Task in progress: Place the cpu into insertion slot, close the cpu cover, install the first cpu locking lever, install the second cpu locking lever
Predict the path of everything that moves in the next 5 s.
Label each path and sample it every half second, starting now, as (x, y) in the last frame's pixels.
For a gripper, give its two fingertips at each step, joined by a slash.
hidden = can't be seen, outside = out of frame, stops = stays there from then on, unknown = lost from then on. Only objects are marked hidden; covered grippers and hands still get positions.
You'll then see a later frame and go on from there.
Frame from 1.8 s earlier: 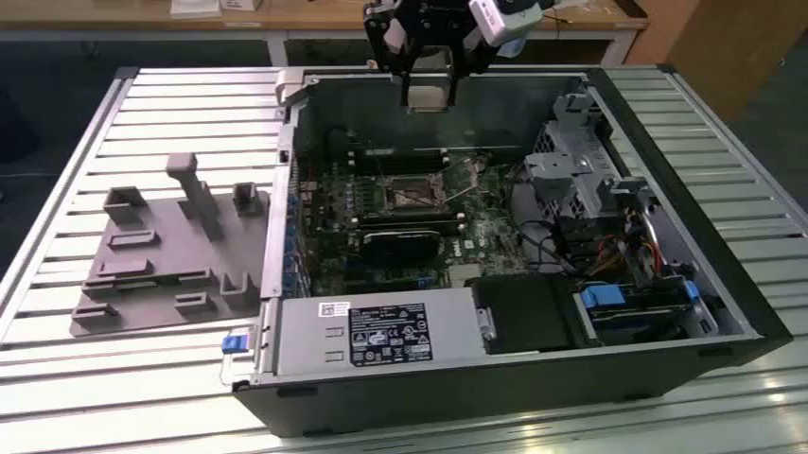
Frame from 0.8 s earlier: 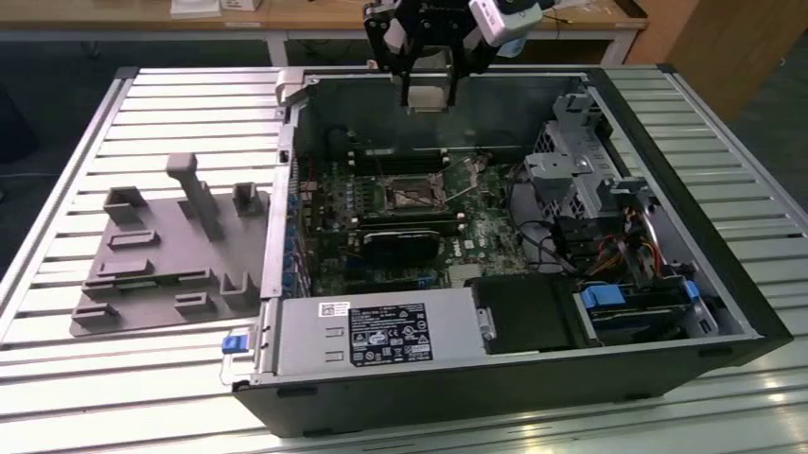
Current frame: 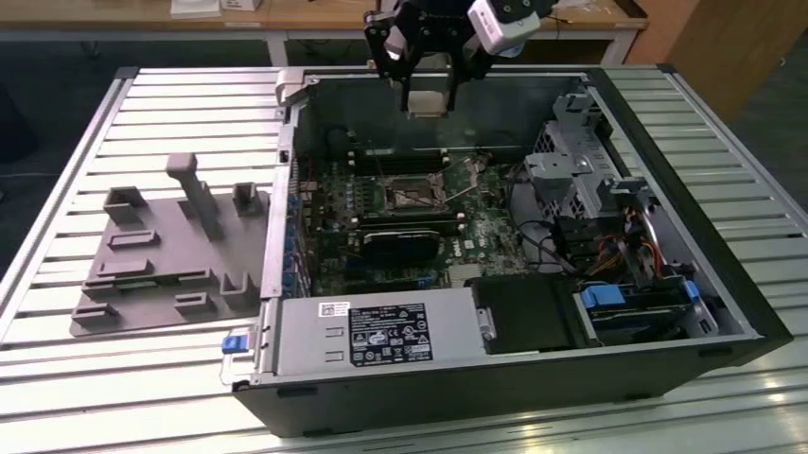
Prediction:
silver square CPU: (427, 105) (426, 110) (426, 115) (426, 120) (425, 124) (425, 128) (424, 133) (424, 135) (424, 137) (424, 140) (423, 144)
gripper: (444, 116)/(407, 116) (443, 120)/(407, 121) (442, 125)/(406, 125) (442, 129)/(406, 129) (441, 134)/(406, 134) (441, 137)/(406, 138) (440, 141)/(406, 142) (440, 144)/(405, 145) (439, 145)/(405, 145) stops

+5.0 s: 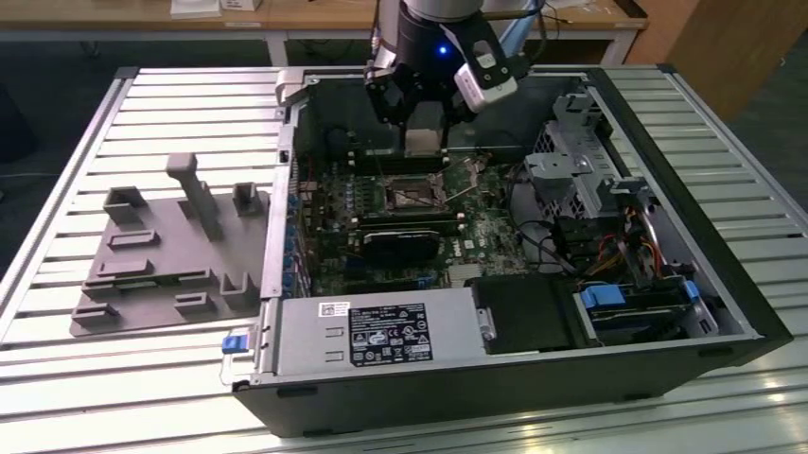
gripper: (437, 150)/(404, 151) (437, 153)/(404, 153) (438, 155)/(404, 155) (438, 157)/(405, 155) (439, 159)/(406, 155) (440, 161)/(408, 155) (440, 163)/(408, 155) (438, 165)/(407, 155) stops

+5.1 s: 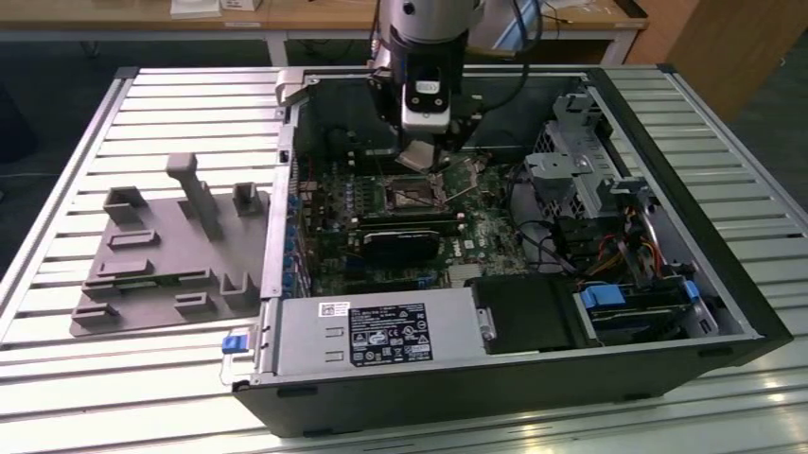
gripper: (435, 170)/(407, 157) (435, 172)/(408, 157) (434, 174)/(409, 158) (434, 176)/(410, 158) (433, 178)/(412, 159) (433, 180)/(413, 160) (432, 182)/(415, 161) (431, 184)/(417, 162) (430, 186)/(419, 163) stops

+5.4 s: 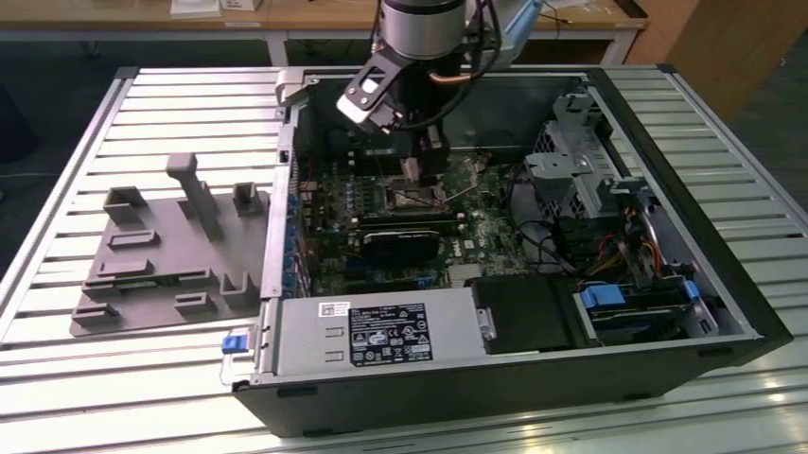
silver square CPU: (422, 168) (421, 169) (420, 170) (419, 171) (419, 174) (418, 176) (418, 179) stops

